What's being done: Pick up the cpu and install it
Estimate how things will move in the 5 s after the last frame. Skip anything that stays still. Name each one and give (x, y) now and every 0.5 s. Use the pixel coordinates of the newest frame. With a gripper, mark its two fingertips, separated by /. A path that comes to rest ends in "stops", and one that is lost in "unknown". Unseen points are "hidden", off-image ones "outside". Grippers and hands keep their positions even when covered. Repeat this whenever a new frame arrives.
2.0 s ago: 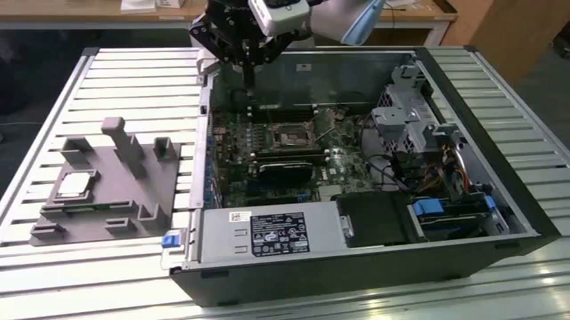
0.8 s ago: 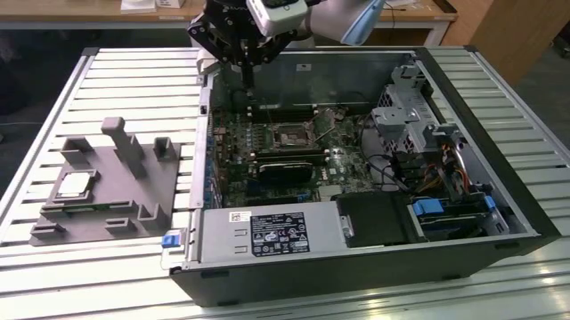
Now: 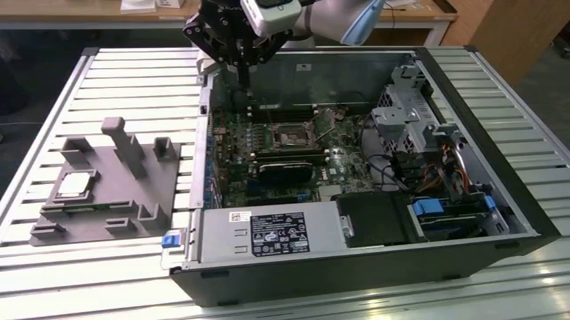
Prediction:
gripper: (246, 93)/(246, 93) (244, 93)/(244, 93) (242, 94)/(242, 94) (239, 94)/(239, 94) (237, 94)/(236, 94) (234, 94)/(234, 94) (232, 94)/(232, 94) (230, 94)/(230, 94) (229, 94)/(228, 94) stops

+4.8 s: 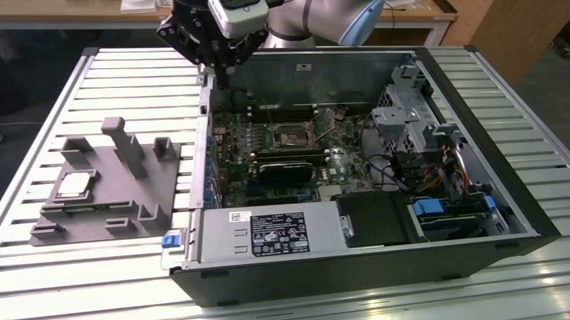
gripper: (226, 95)/(226, 95) (225, 95)/(224, 95) (223, 95)/(223, 95) (221, 95)/(221, 95) (219, 96)/(219, 96) (217, 96)/(217, 96) (215, 96)/(215, 96) (213, 96)/(213, 96) (211, 96)/(210, 96) stops

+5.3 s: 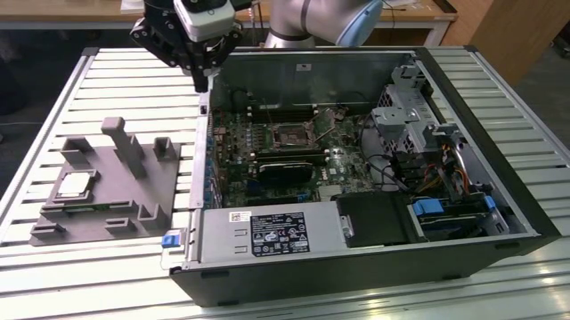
gripper: (205, 97)/(205, 97) (203, 97)/(202, 97) (200, 98)/(200, 98) (198, 98)/(197, 98) (195, 98)/(195, 98) (193, 99)/(192, 99) (190, 99)/(190, 99) (188, 99)/(187, 99) (186, 100)/(185, 100) (183, 100)/(182, 100) (180, 100)/(180, 100)

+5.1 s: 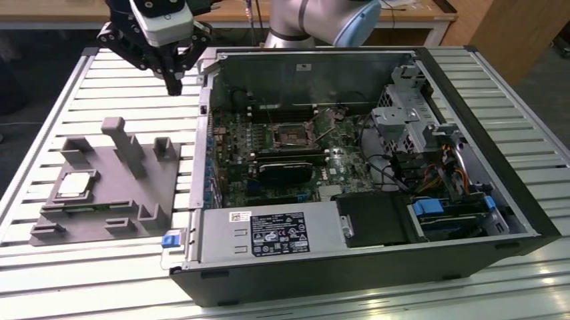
gripper: (179, 100)/(179, 100) (175, 101)/(175, 101) (169, 101)/(168, 101) (159, 102)/(159, 102) (148, 103)/(148, 103) (135, 104)/(134, 104) (123, 104)/(123, 104) (113, 105)/(113, 105) (103, 106)/(102, 106) (92, 107)/(92, 107) (82, 108)/(82, 108)

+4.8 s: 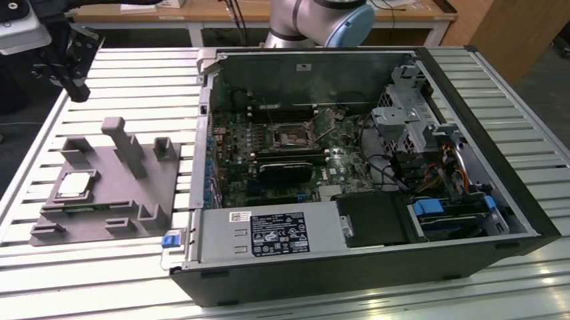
gripper: (86, 108)/(86, 108) (75, 108)/(75, 108) (66, 109)/(65, 109) (59, 110)/(58, 110) (52, 111)/(52, 111) (47, 111)/(46, 111) (39, 112)/(39, 112) (34, 113)/(34, 113) (33, 114)/(32, 114) (33, 116)/(33, 116) (37, 120)/(36, 120)

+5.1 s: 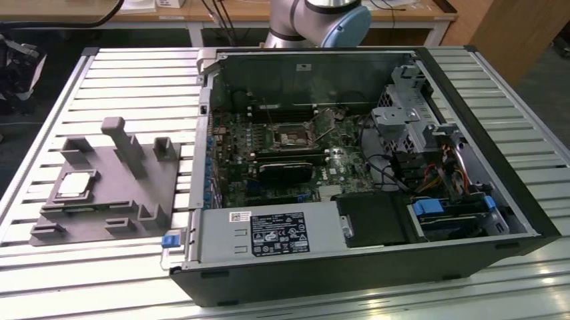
gripper: (37, 121)/(37, 121) (41, 126)/(40, 126) (43, 130)/(43, 130) (46, 134)/(45, 134) (55, 140)/(41, 140) (63, 146)/(36, 146) (70, 151)/(31, 152) (76, 154)/(29, 155) (78, 157)/(32, 158) (80, 159)/(35, 160) (82, 161)/(37, 163)

